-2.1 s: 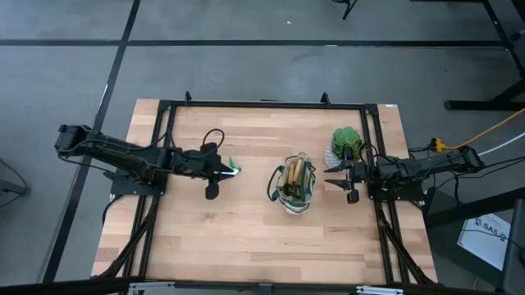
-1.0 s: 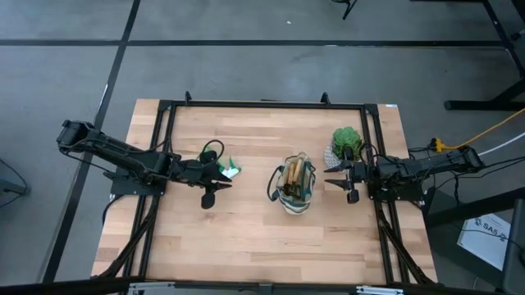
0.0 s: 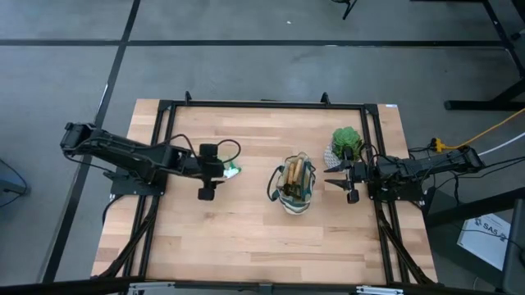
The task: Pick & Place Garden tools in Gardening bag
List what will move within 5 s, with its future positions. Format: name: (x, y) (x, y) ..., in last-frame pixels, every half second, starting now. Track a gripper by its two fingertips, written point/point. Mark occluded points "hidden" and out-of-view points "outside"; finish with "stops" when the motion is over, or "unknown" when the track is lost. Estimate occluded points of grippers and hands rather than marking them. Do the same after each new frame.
green spray bottle: (218, 163) (218, 163) (218, 163) (216, 163) (214, 164) (224, 168) (231, 169) (222, 165) (222, 162) (226, 161) (233, 166)
robot's left gripper: (225, 170)/(224, 181) (227, 164)/(225, 175) (221, 162)/(216, 172) (221, 164)/(216, 174) (219, 168)/(217, 174) (244, 169)/(242, 176) (246, 171)/(245, 178) (235, 162)/(235, 169) (231, 155)/(231, 162) (233, 153)/(233, 160) (240, 158)/(240, 165)

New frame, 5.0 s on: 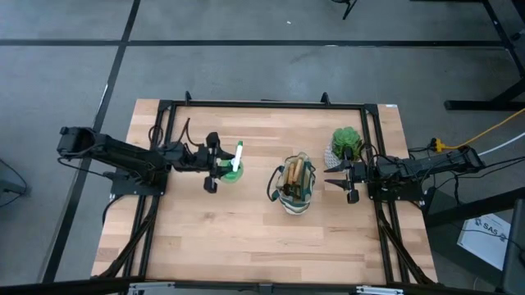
green spray bottle: (233, 166) (243, 169) (262, 172) (276, 178) (287, 183) (294, 182) (297, 181) (298, 183) stops
robot's left gripper: (240, 158)/(240, 165) (251, 163)/(251, 171) (272, 162)/(272, 170) (279, 172)/(276, 181) (293, 177)/(291, 185) (304, 177)/(302, 185) (306, 172)/(305, 180) (306, 171)/(306, 179) (304, 173)/(303, 183) (299, 179)/(294, 191) (271, 169)/(269, 181)

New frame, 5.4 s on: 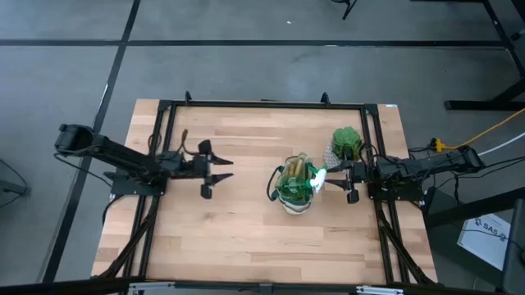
robot's left gripper: (236, 164)/(236, 174) (224, 162)/(225, 172) stops

